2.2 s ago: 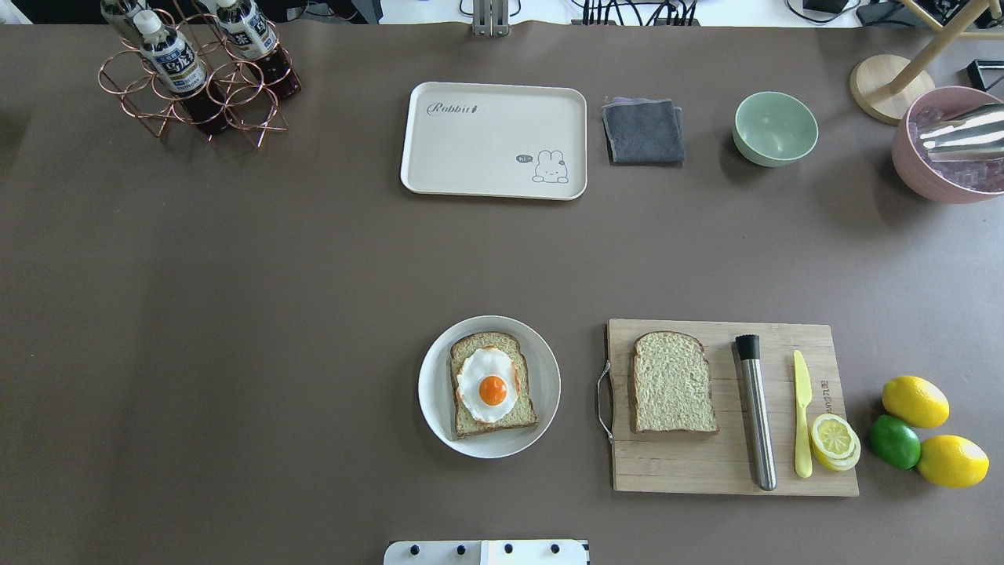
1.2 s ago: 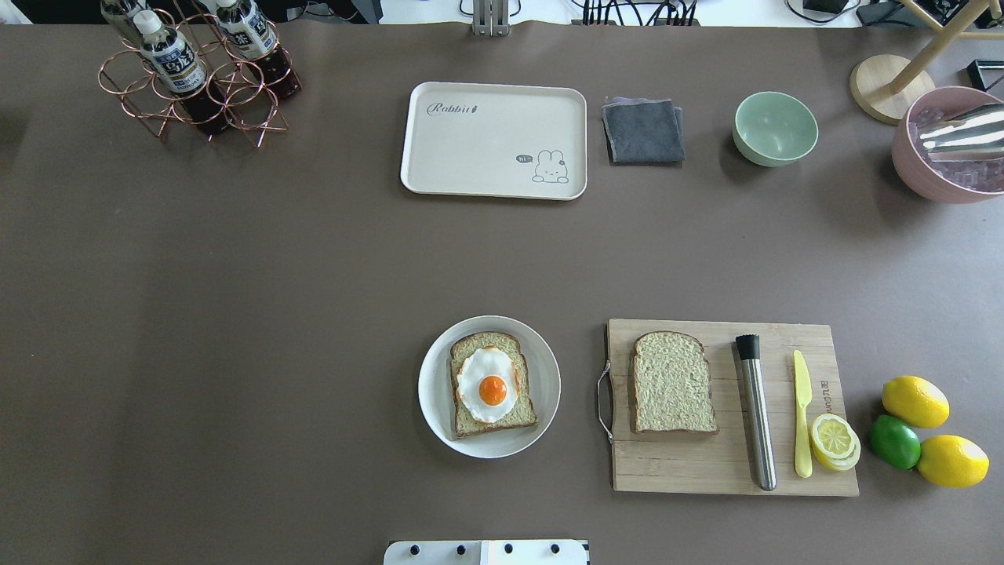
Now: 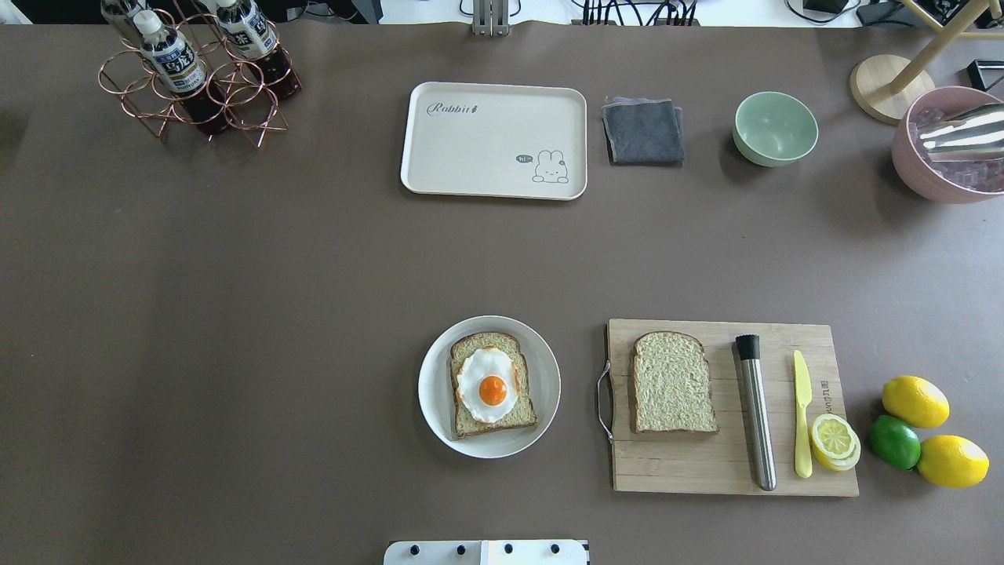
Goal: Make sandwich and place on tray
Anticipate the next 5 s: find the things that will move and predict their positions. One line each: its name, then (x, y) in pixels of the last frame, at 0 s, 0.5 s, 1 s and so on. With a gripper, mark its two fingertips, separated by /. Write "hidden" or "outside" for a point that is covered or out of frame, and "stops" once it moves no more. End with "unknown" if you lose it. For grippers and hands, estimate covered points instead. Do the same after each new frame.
robot's left gripper: outside outside outside outside/(34, 206) (107, 207)/(149, 211) (163, 216)/(205, 217) (176, 217)/(218, 219) (189, 225)/(232, 228) stops
robot's right gripper: outside outside outside outside (881, 265)/(940, 275) (748, 286)/(805, 299) (689, 323)/(741, 336) (693, 347)/(742, 358) (690, 359)/(732, 370) (690, 372)/(731, 382) (687, 374)/(725, 383)

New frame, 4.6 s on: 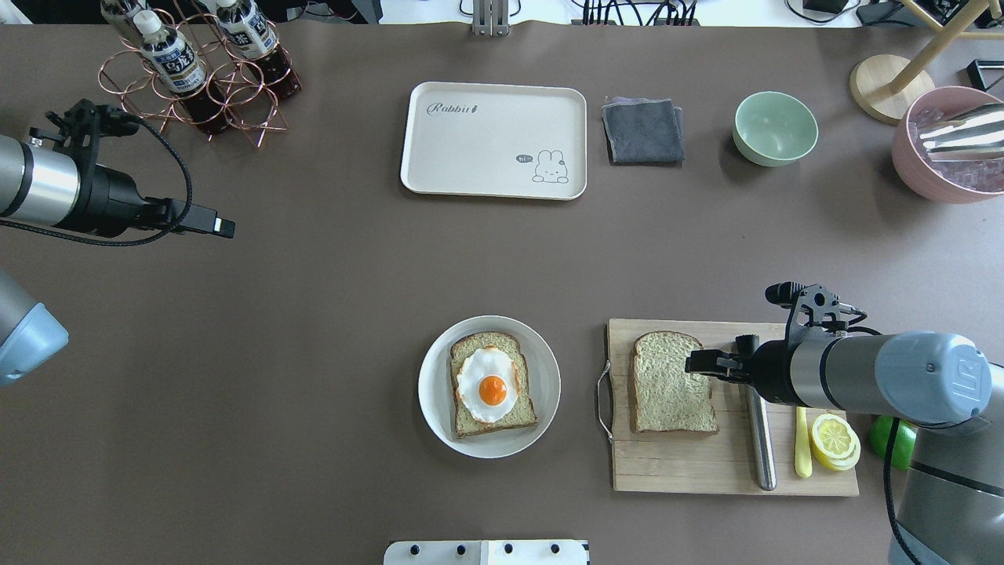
plain bread slice: (673, 383) (673, 383) (673, 383) (673, 383) (655, 359) (591, 342) (524, 357) (494, 371) (487, 369) (483, 374) (484, 383)
robot's right gripper: (690, 374)/(730, 383) (688, 375)/(724, 383) (691, 375)/(715, 381) (696, 374)/(700, 375) (688, 347)/(692, 348) (636, 322)/(638, 324) (541, 355)/(544, 356) (520, 358)/(523, 359) (511, 351)/(513, 352) (510, 361)/(513, 361) (514, 371)/(516, 371)

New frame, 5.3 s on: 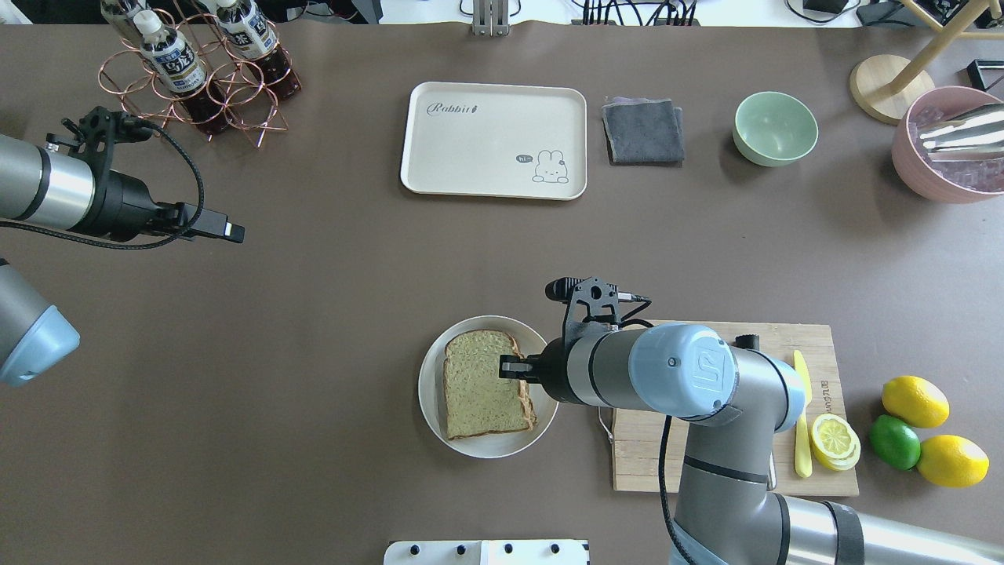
robot's left gripper: (201, 235)/(244, 237) (203, 237)/(247, 240) (205, 237)/(249, 239) (209, 237)/(252, 238) (244, 254)/(290, 248) (302, 296)/(350, 289) (394, 356)/(447, 354) (420, 383)/(475, 384) (414, 380)/(469, 382) (393, 380)/(446, 384) (403, 384)/(439, 387)
robot's right gripper: (516, 371)/(518, 372) (519, 363)/(522, 363) (512, 358)/(532, 359) (498, 344)/(554, 349) (563, 295)/(620, 307) (682, 271)/(740, 279) (852, 269)/(914, 269) outside outside outside outside

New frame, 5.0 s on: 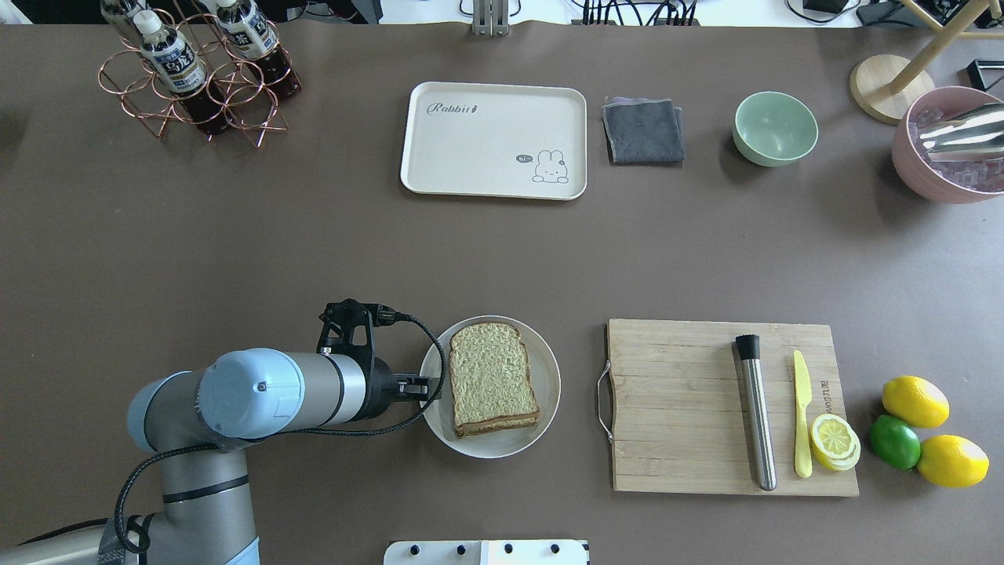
plain bread slice: (493, 377) (493, 377) (493, 378) (499, 378) (501, 315) (503, 202) (508, 146) (508, 120) stops
round white plate: (489, 386) (489, 386) (490, 387) (494, 384) (495, 322) (495, 211) (499, 155) (499, 129) stops
bread slice with egg topping: (493, 385) (493, 385) (493, 385) (499, 383) (500, 321) (502, 210) (507, 155) (507, 130) stops
robot's left gripper: (403, 384)/(439, 387) (407, 386)/(441, 389) (425, 387)/(429, 387) (432, 370)/(433, 370) (425, 289)/(426, 289) (435, 203)/(436, 202) (445, 147)/(446, 146) (445, 128)/(446, 128) (435, 125)/(452, 120) (355, 173)/(404, 162) (202, 231)/(254, 232)

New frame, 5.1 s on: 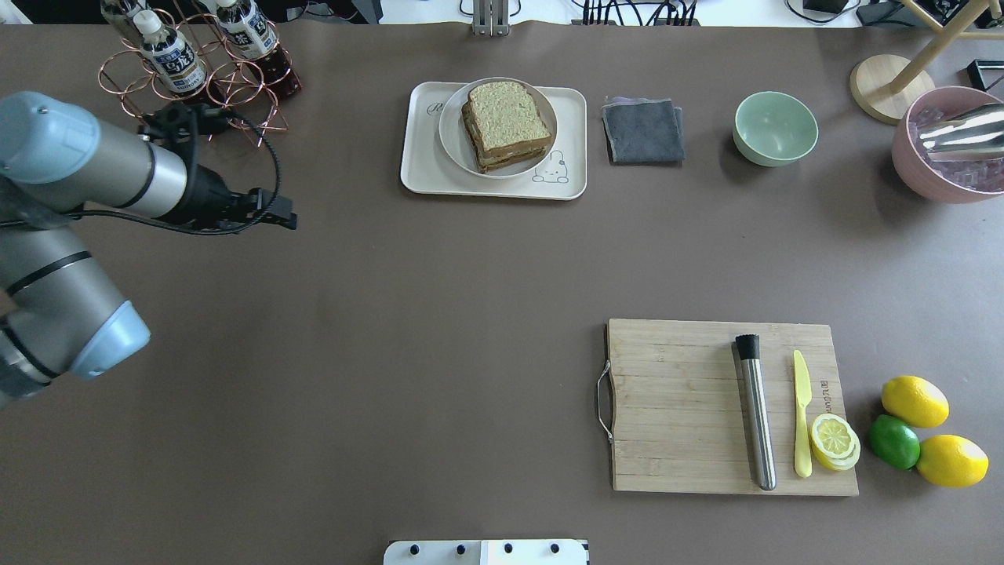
robot's left gripper: (142, 223)/(194, 228) outside outside outside outside outside outside outside stops

